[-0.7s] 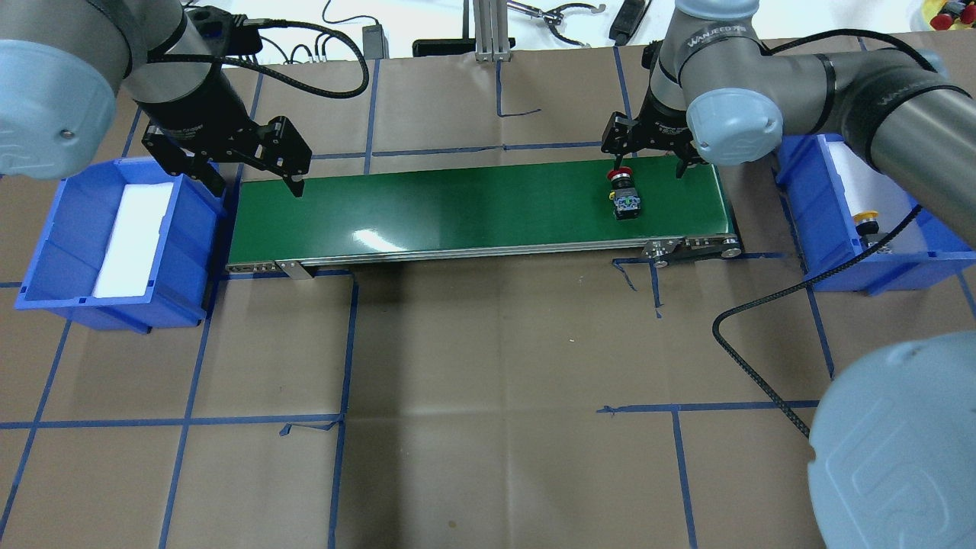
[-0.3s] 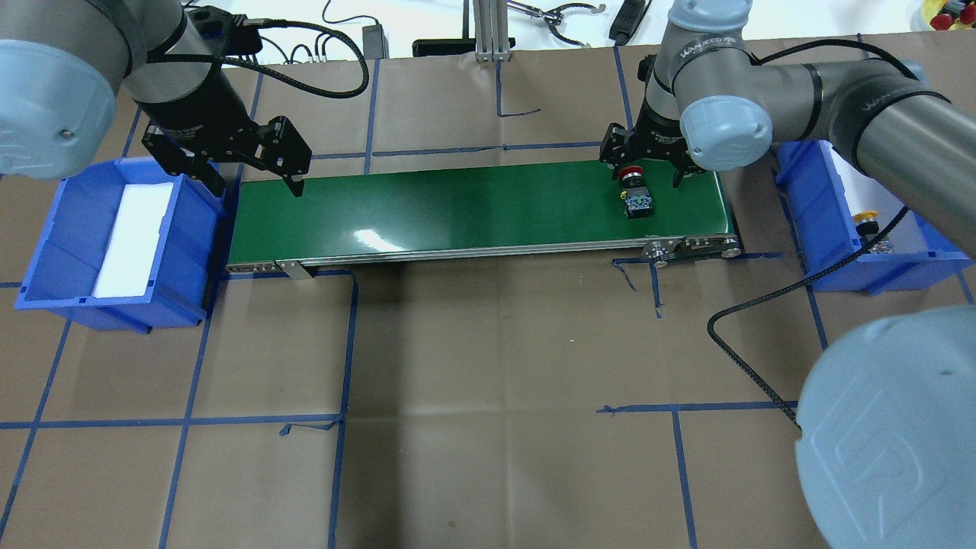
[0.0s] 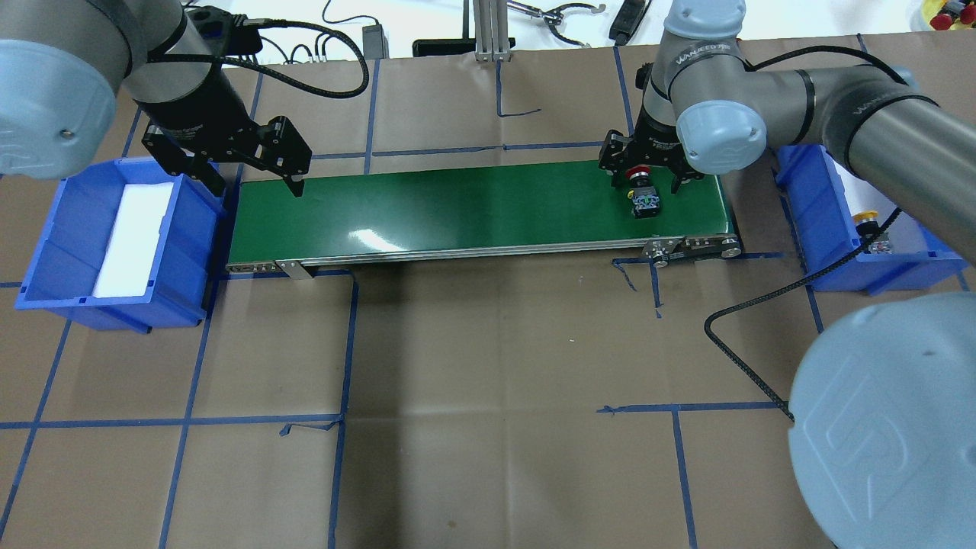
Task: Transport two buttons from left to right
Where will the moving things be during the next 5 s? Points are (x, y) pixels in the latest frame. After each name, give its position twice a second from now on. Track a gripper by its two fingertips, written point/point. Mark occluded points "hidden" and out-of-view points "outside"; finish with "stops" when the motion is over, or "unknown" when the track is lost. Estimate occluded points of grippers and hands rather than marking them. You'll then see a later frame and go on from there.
red-capped push button: (644, 194) (651, 194) (654, 193) (671, 168) (791, 131) (878, 133) (894, 158) (868, 176) (852, 179) stops
robot's right gripper: (616, 182)/(671, 189) (620, 196)/(668, 201) (635, 212)/(659, 214) (651, 179)/(677, 183) (763, 134)/(793, 134) (887, 142)/(915, 138) (874, 168)/(900, 165) (847, 188)/(870, 185) (831, 192)/(861, 188) (834, 175)/(883, 167) (853, 122)/(915, 114)

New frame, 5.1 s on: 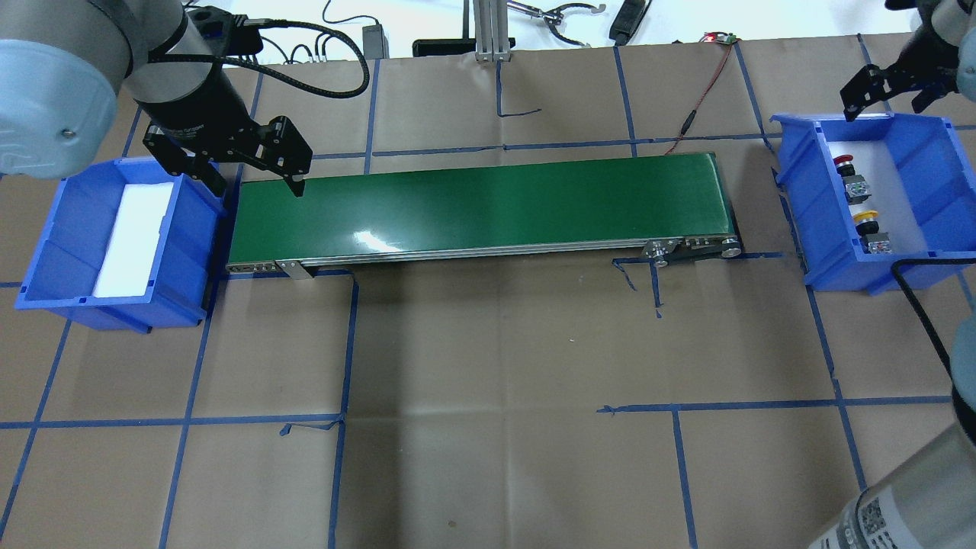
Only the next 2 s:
robot's right gripper: (849, 114)/(912, 107) (761, 85)/(837, 88) (665, 149)/(747, 148) (662, 190)/(744, 189) (662, 194)/(744, 193)

